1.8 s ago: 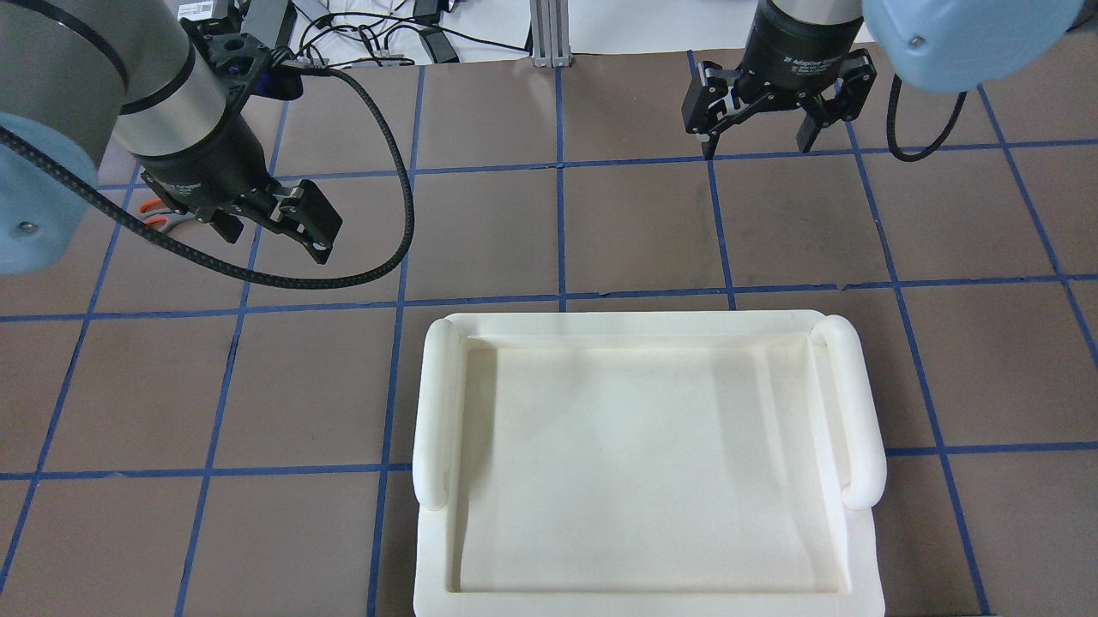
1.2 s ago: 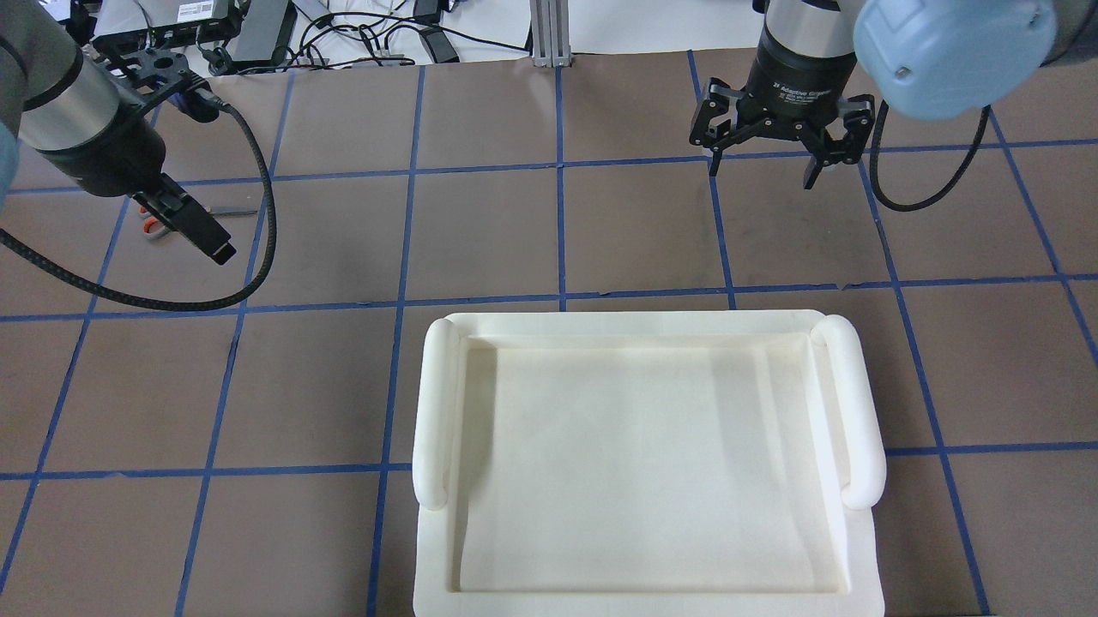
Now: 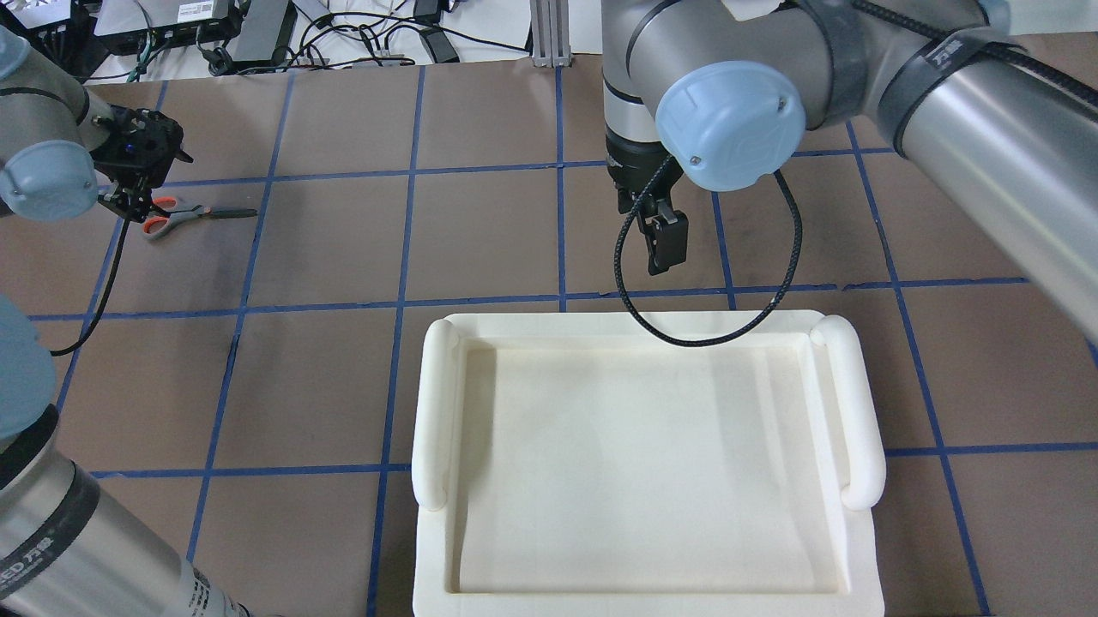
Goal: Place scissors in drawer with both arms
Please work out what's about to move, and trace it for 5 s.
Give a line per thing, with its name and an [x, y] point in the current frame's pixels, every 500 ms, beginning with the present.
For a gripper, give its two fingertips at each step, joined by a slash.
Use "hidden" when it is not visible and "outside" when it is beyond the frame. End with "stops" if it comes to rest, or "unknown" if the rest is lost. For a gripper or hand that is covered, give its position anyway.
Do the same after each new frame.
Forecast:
robot's left gripper: [189, 163]/[168, 214] [199, 187]/[177, 232] [189, 187]/[175, 229] [200, 181]/[190, 223] [205, 186]/[193, 229] [203, 189]/[190, 231] [201, 194]/[190, 233] [199, 204]/[188, 235] [198, 213]/[192, 231] [195, 209]/[189, 227] [193, 192]/[186, 211]
robot's right gripper: [633, 212]/[661, 268] [604, 248]/[617, 302] [598, 266]/[605, 318] [604, 282]/[611, 332] [607, 291]/[614, 340] [608, 295]/[615, 343] [608, 302]/[616, 349] [607, 305]/[615, 351] [608, 309]/[615, 355] [604, 296]/[612, 343] [600, 281]/[612, 328]

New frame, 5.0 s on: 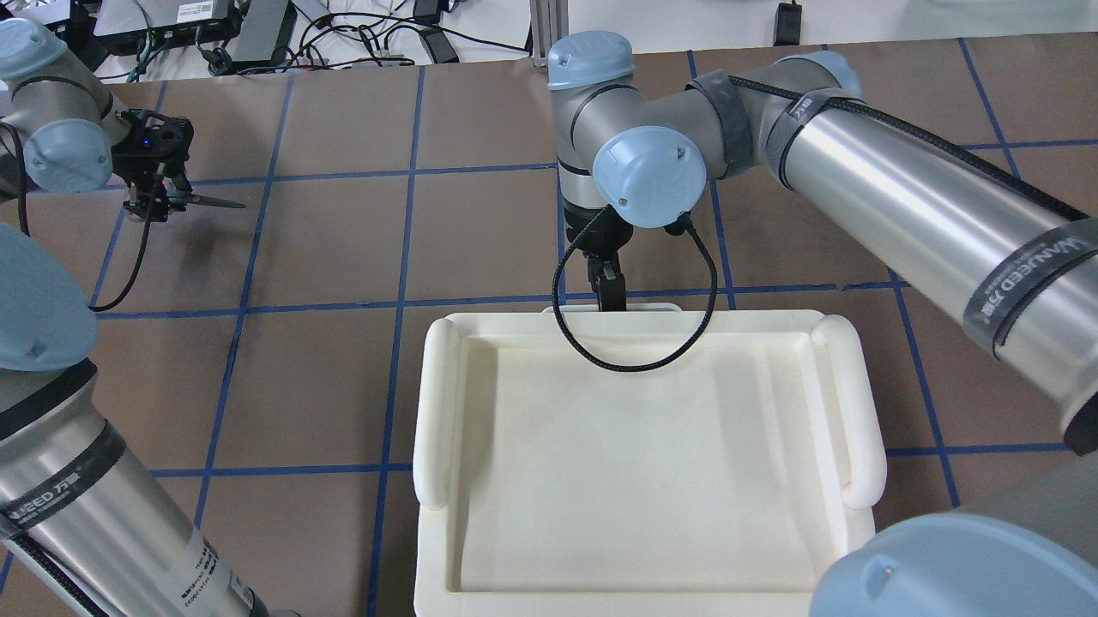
orange-handled scissors: [182, 201] [194, 189] [204, 183] [227, 180] [254, 178] [271, 175] [280, 174] [290, 178] [303, 195] [325, 203] [340, 208]
wooden drawer with white handle: [618, 408] [617, 396] [615, 387] [614, 374] [616, 359] [618, 348] [618, 339] [618, 332] [618, 326] [618, 318] [618, 315]
robot's left gripper: [192, 194]/[186, 213] [206, 184]/[199, 204] [215, 176]/[208, 196] [238, 173]/[231, 194] [268, 174]/[262, 196] [281, 168]/[276, 191] [289, 166]/[284, 189] [301, 172]/[296, 195] [315, 190]/[311, 212] [334, 200]/[331, 223] [351, 201]/[348, 224]
robot's right gripper: [600, 282]/[612, 330] [597, 264]/[612, 312] [594, 254]/[610, 302] [591, 240]/[607, 287] [596, 230]/[612, 276] [600, 219]/[616, 264] [600, 211]/[618, 255] [598, 205]/[617, 248] [605, 199]/[625, 243] [601, 189]/[622, 232] [600, 189]/[622, 231]

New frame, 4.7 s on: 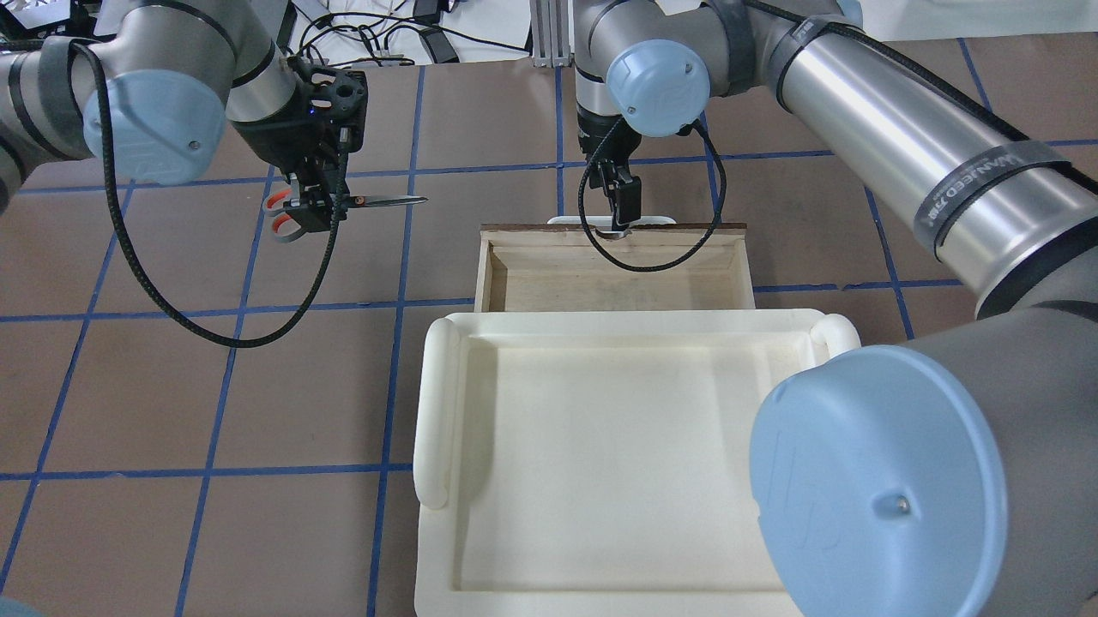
orange-handled scissors: [335, 206] [342, 209] [345, 210] [348, 209] [412, 230] [506, 269] [542, 278] [570, 284] [580, 287] [583, 290] [586, 295]
robot's left gripper: [345, 201]/[343, 224] [352, 203]/[349, 226] [352, 207]/[350, 231] [358, 203]/[356, 227] [422, 220]/[421, 246] [511, 261]/[514, 287] [546, 271]/[551, 297] [576, 277]/[581, 303] [580, 282]/[585, 308] [581, 285]/[586, 310] [585, 292]/[589, 317]
robot's right gripper: [601, 188]/[621, 231] [601, 188]/[623, 230] [606, 170]/[629, 216] [625, 137]/[671, 181] [702, 101]/[778, 126] [758, 94]/[845, 100] [786, 85]/[874, 78] [773, 77]/[864, 78] [770, 110]/[860, 111] [779, 126]/[871, 125] [796, 150]/[892, 148]

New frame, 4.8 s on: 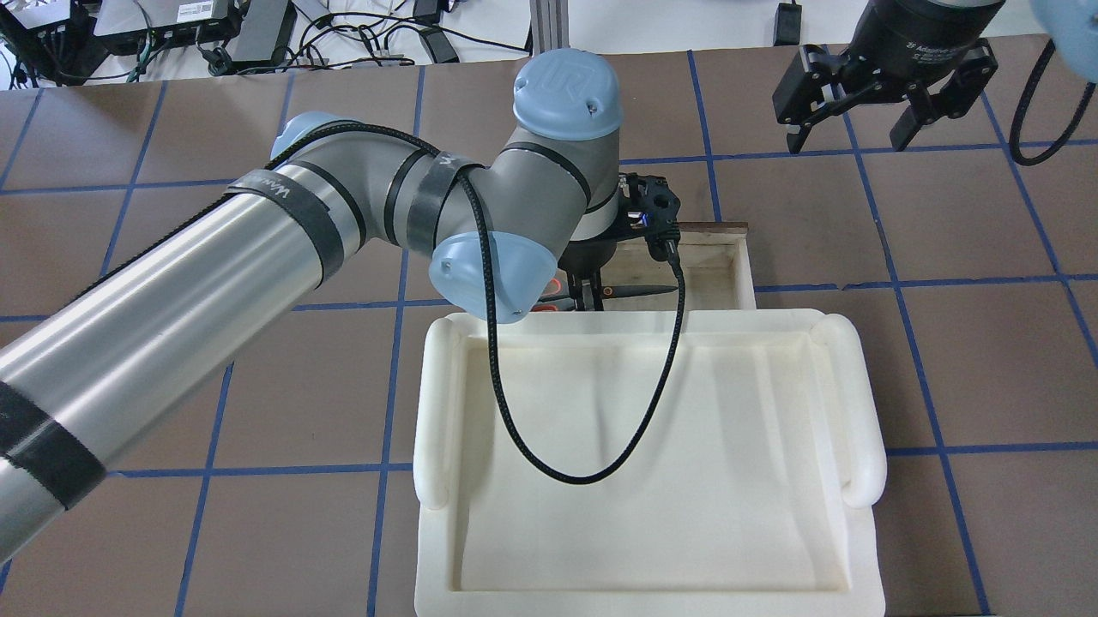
orange-handled scissors: [585, 293] [589, 300] [590, 307] [590, 308] stops
robot's left gripper: [583, 289]/[587, 314] [586, 295]/[590, 320] [584, 304]/[588, 329] [583, 307]/[587, 332] [585, 307]/[588, 332] [585, 306]/[589, 331] [587, 305]/[592, 333] [587, 303]/[592, 334] [588, 277]/[594, 313] [567, 220]/[577, 263] [432, 146]/[462, 193]
robot's right gripper: [795, 145]/[890, 143] [795, 152]/[891, 151] [795, 157]/[891, 156] [794, 168]/[891, 166] [794, 174]/[892, 172] stops

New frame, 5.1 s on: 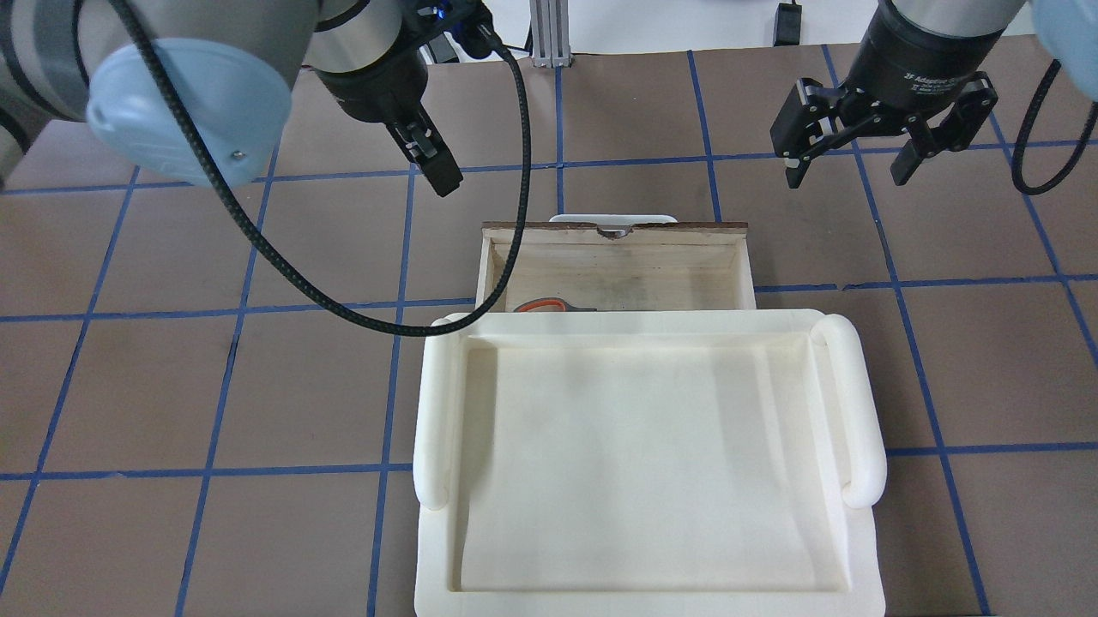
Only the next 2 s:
robot's left gripper: [409, 144]/[446, 188] [307, 168]/[389, 194] [225, 198]/[317, 206] [230, 207]/[324, 205] [237, 208]/[331, 203]

